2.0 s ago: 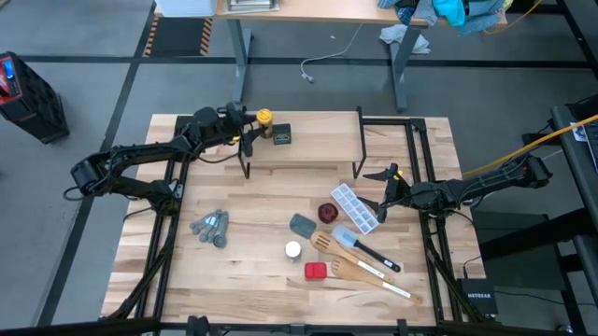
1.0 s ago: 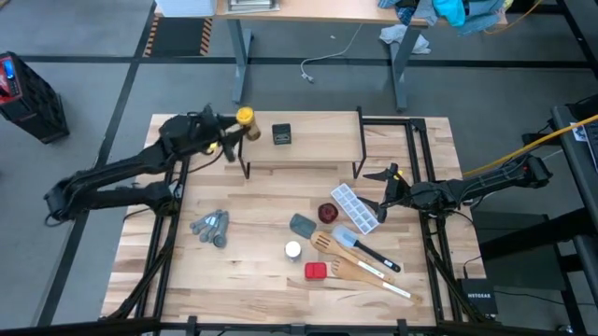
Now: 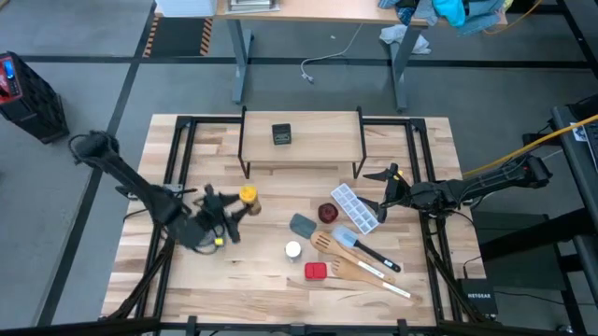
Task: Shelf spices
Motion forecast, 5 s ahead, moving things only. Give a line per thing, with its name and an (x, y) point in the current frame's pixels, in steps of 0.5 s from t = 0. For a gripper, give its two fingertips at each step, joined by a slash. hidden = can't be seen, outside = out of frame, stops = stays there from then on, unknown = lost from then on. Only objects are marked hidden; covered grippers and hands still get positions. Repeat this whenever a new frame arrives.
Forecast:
yellow-capped spice bottle: (250, 200) (267, 221) (275, 222) (280, 222) stops
robot's left gripper: (247, 195)/(253, 204) (265, 217)/(271, 224) (278, 215)/(285, 222) (281, 215)/(290, 226) (281, 215)/(290, 226) (284, 213)/(293, 225) (284, 211)/(294, 223) (285, 207)/(295, 220) (281, 197)/(298, 219) (275, 173)/(296, 191) (267, 142)/(290, 157)

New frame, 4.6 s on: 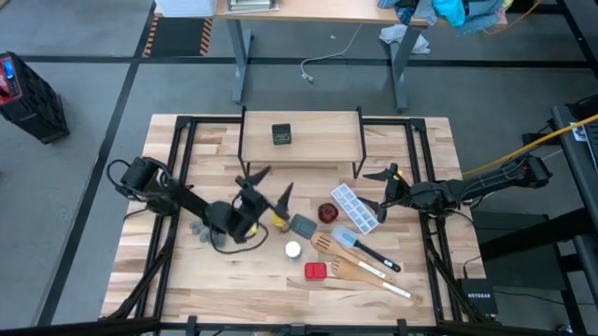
black spice tin: (281, 133) (281, 133) (281, 133) (281, 133) (281, 133) (281, 133) (282, 133) (278, 121) (243, 155) (250, 198) (258, 241)
robot's left gripper: (272, 166)/(293, 182) (266, 139)/(288, 154) (261, 124)/(277, 142) (267, 119)/(278, 139) (279, 120)/(288, 140) (282, 123)/(290, 142) (285, 129)/(287, 134) (281, 118)/(284, 123) (245, 151)/(247, 156) (246, 206)/(248, 212) (262, 250)/(264, 256)
robot's right gripper: (357, 197)/(363, 176) (357, 197)/(363, 176) (357, 197)/(363, 177) (357, 196)/(362, 175) (359, 192)/(363, 171) (358, 192)/(363, 171) (358, 192)/(363, 171) (358, 192)/(363, 171) (358, 201)/(360, 179) (359, 205)/(359, 183) (360, 212)/(357, 189)

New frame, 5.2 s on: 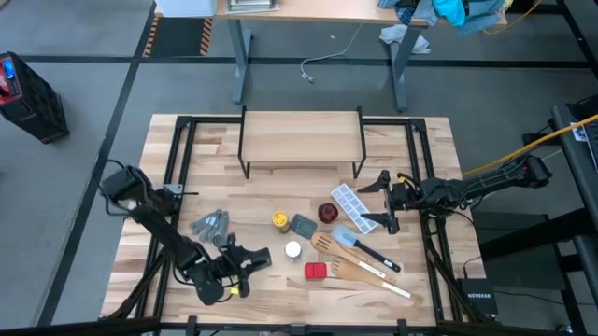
black spice tin: (261, 259) (265, 253) (268, 248) stops
robot's left gripper: (265, 255)/(267, 260) (269, 252)/(271, 257) (273, 240)/(276, 249) (273, 243)/(278, 257) (274, 237)/(280, 251) (279, 235)/(285, 251) (274, 226)/(282, 242) (257, 207)/(267, 222) (258, 222)/(267, 239) (261, 212)/(271, 227) (263, 209)/(273, 224)
robot's right gripper: (360, 214)/(357, 192) (361, 217)/(357, 194) (360, 218)/(357, 196) (360, 218)/(357, 196) (365, 229)/(357, 208) (367, 231)/(358, 211) (375, 228)/(362, 207) (353, 257)/(339, 235) (333, 269)/(328, 246) (326, 275)/(323, 253) (326, 283)/(322, 261)

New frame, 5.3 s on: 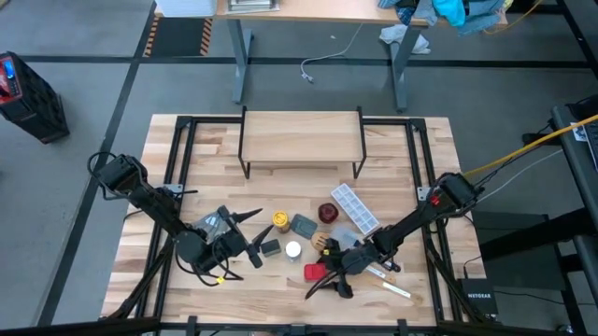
red-lidded spice tin: (316, 271) (315, 270) (314, 265) (313, 216) (291, 171) (276, 136) (272, 127) stops
robot's right gripper: (318, 288)/(314, 266) (308, 279)/(306, 261) (307, 275)/(305, 263) (304, 228)/(303, 215) (285, 174)/(284, 162) (265, 144)/(264, 134) (265, 136)/(266, 127) (263, 135)/(265, 123) (260, 140)/(262, 121) (268, 132)/(268, 111) (282, 207)/(274, 189)

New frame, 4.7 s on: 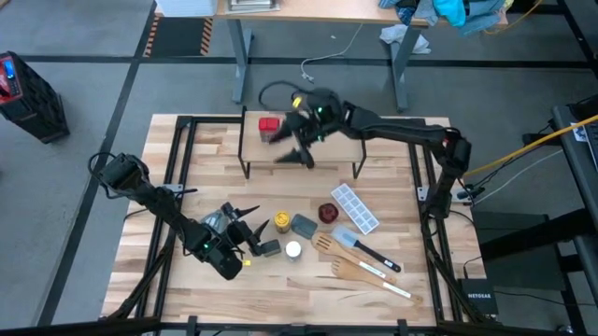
white-capped spice bottle: (293, 251) (293, 251) (292, 251) (287, 252) (289, 256) (291, 258) (291, 258) (291, 258) (291, 258) (291, 256) (295, 211)
robot's left gripper: (260, 206)/(269, 219) (260, 206)/(269, 218) (258, 209)/(267, 222) (258, 210)/(267, 223) (256, 219)/(264, 232) stops
robot's right gripper: (274, 160)/(269, 142) (290, 235)/(280, 214) (286, 253)/(279, 231) (278, 253)/(271, 230) (280, 255)/(275, 233) (287, 257)/(282, 235) (297, 267)/(292, 245) (293, 269)/(289, 246) (290, 268)/(287, 251) (289, 266)/(287, 253) (290, 233)/(288, 219)

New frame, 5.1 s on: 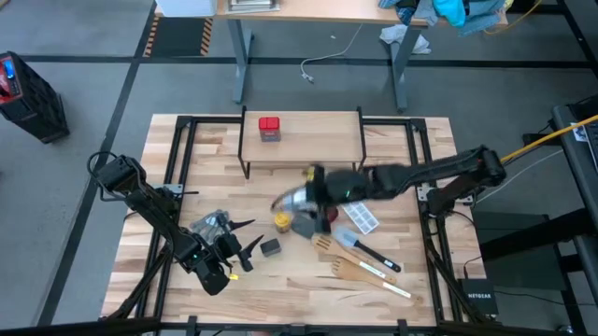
white-capped spice bottle: (295, 200) (309, 134) (306, 127) (302, 129) (300, 128) stops
robot's right gripper: (291, 212)/(291, 198) (303, 135)/(306, 124) (299, 139)/(301, 128) (297, 138)/(298, 127) (297, 136)/(300, 124) (294, 130)/(298, 117) (292, 127)/(296, 115) (291, 125)/(295, 112) (283, 114)/(287, 102) (302, 192)/(300, 178) (296, 219)/(294, 204)

